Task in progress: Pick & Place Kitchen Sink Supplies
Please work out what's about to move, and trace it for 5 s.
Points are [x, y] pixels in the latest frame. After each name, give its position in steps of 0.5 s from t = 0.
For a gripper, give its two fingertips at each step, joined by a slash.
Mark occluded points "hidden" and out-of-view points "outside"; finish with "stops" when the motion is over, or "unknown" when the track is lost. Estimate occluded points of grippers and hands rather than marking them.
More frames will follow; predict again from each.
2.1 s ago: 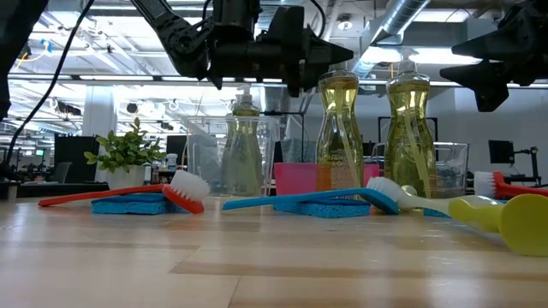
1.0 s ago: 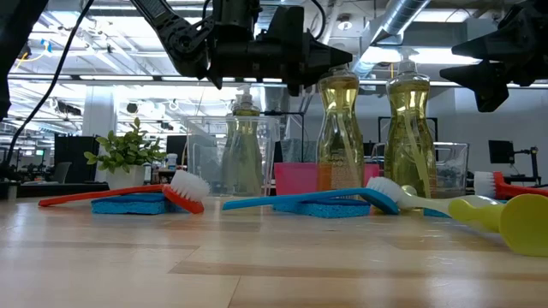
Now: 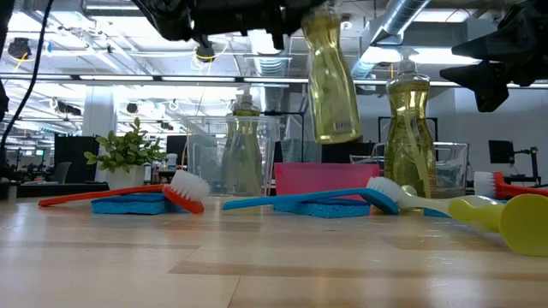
yellow dish soap bottle: [329, 74] [293, 44] [254, 29] [232, 52] [230, 72] [217, 80] [219, 101] [223, 125] [227, 144] stops
yellow dish soap bottle: [246, 146] [246, 146] [246, 146] [249, 148] [255, 151] [257, 154] stops
robot's left gripper: [326, 0]/outside outside outside [223, 8]/[226, 2] [223, 33]/[227, 28] [224, 31]/[228, 26] [231, 46]/[234, 41] [244, 85]/[249, 81] [245, 99]/[249, 96] [243, 102]/[251, 96] [239, 98]/[249, 92]

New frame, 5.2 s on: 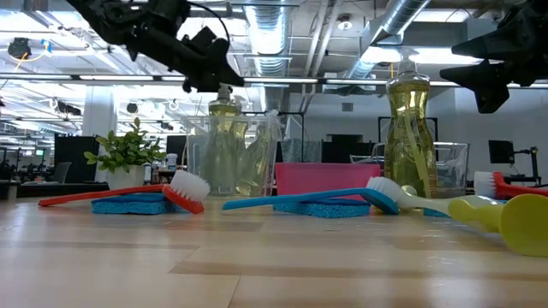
yellow dish soap bottle: [409, 137] [409, 137] [409, 137] [409, 137] [409, 137] [409, 137] [408, 137] [407, 137] [405, 137] [405, 138] [398, 131]
robot's left gripper: [233, 90]/[243, 84] [220, 80]/[229, 74] [217, 66]/[225, 56] [216, 45]/[222, 32] [220, 35]/[224, 18] stops
robot's right gripper: [449, 55]/[440, 75] [449, 55]/[440, 75] [448, 23]/[438, 45] [442, 41]/[437, 57] [441, 39]/[437, 56] [436, 44]/[431, 60] [415, 61]/[417, 73] [396, 73]/[400, 84] [384, 75]/[391, 85] [385, 75]/[390, 83] [386, 76]/[389, 81]

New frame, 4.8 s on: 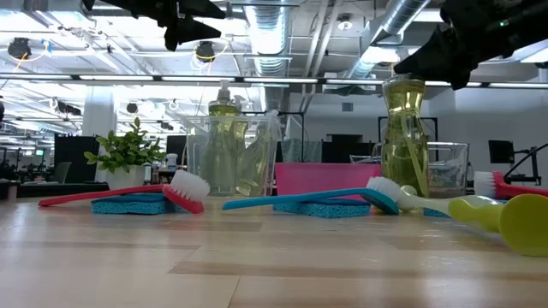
yellow dish soap bottle: [405, 138] [387, 121] [368, 105] [341, 96] [311, 89] [285, 85] [273, 83] [275, 85] [277, 80] stops
blue dish brush: [319, 196] [312, 197] [305, 197] stops
robot's left gripper: [220, 34]/[224, 17] [220, 34]/[224, 17] [227, 23]/[229, 5] [262, 18]/[265, 0] [282, 13]/outside [284, 13]/outside [284, 15]/outside [285, 11]/outside [284, 6]/outside stops
robot's right gripper: [386, 78]/[389, 82] [381, 57]/[383, 62] [360, 28]/[363, 34] [324, 13]/[328, 18] [299, 13]/[304, 17] [268, 17]/[275, 21] [263, 11]/[271, 15] [267, 11]/[274, 15] [269, 6]/[277, 11] stops

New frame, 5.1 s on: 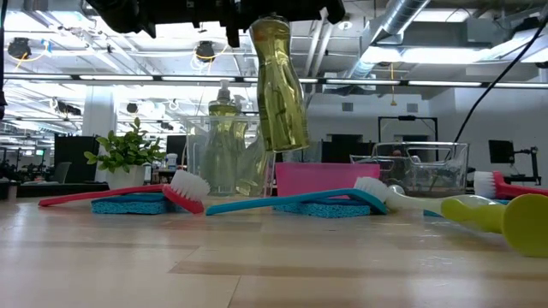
yellow dish soap bottle: [278, 78] [278, 77] [278, 76] [276, 72] [274, 68] [270, 57] [256, 43] [244, 61] [249, 110] [251, 140] [248, 140]
robot's left gripper: [284, 4]/outside [284, 2]/outside [283, 1]/outside [283, 1]/outside [282, 3]/outside outside outside outside [261, 46]/[266, 41] [271, 84]/[276, 79] [257, 80]/[267, 73]
robot's right gripper: [267, 3]/[279, 12] [263, 0]/[277, 12] outside/[272, 12] outside/[273, 12] outside/[281, 9] outside/[298, 1] outside outside outside outside outside

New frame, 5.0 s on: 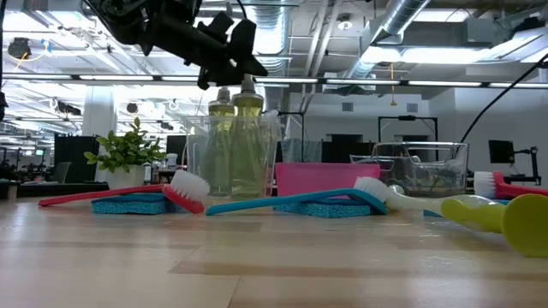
yellow dish soap bottle: [258, 155] [258, 155] [258, 155] [258, 155] [258, 155] [258, 155] [258, 155] [256, 154] [253, 152] [250, 150] [247, 148]
robot's left gripper: [257, 80]/[267, 73] [248, 56]/[260, 45] [234, 15]/outside outside outside outside outside outside outside stops
robot's right gripper: outside outside outside [317, 44]/[318, 45] [320, 96]/[320, 96] [314, 99]/[315, 99] [313, 109]/[314, 109] [306, 118]/[307, 118] [290, 113]/[290, 113] [277, 100]/[277, 100] [293, 94]/[293, 94]

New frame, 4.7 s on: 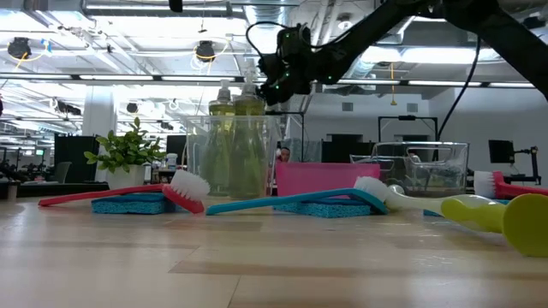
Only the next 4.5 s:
robot's right gripper: [277, 95]/[277, 95] [303, 81]/[303, 81] [312, 61]/[312, 61] [350, 36]/[350, 36] [388, 24]/[388, 24] [408, 26]/[408, 26] [393, 48]/[393, 48] [391, 86]/[391, 86] [428, 118]/[428, 118] [441, 154]/[445, 159]

